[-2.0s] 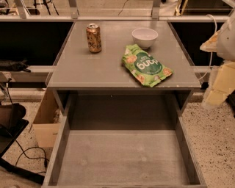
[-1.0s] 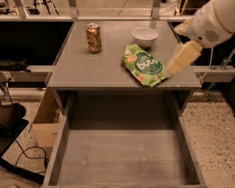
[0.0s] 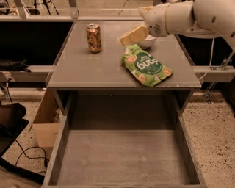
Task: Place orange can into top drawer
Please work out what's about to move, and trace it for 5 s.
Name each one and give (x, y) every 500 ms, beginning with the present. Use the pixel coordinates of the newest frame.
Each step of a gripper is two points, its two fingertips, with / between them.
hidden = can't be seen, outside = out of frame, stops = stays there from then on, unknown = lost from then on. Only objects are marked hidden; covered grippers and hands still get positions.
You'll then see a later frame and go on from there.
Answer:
orange can: (94, 38) (94, 38) (94, 38) (94, 38) (94, 38) (93, 38) (92, 39) (93, 36) (101, 32) (112, 39) (126, 65)
robot gripper: (118, 41)/(138, 9) (113, 41)/(133, 11) (102, 41)/(122, 19) (94, 40)/(112, 20) (87, 39)/(102, 22) (82, 37)/(93, 24) (83, 35)/(87, 26) (85, 32)/(89, 23) (92, 29)/(96, 19) (104, 36)/(107, 24) (119, 63)/(121, 48)

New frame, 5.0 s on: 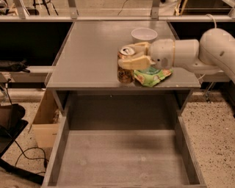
orange can: (126, 65) (125, 76) (124, 88) (120, 100) (110, 116) (100, 131) (97, 137) (97, 135) (99, 137) stops
robot gripper: (119, 63)/(121, 48) (117, 75)/(120, 59) (116, 87)/(120, 71) (112, 101)/(116, 84) (103, 119)/(106, 101) (93, 137)/(96, 118) (90, 142)/(92, 124) (90, 140)/(92, 122) (89, 144)/(94, 117) (95, 157)/(99, 110) (97, 157)/(99, 108)

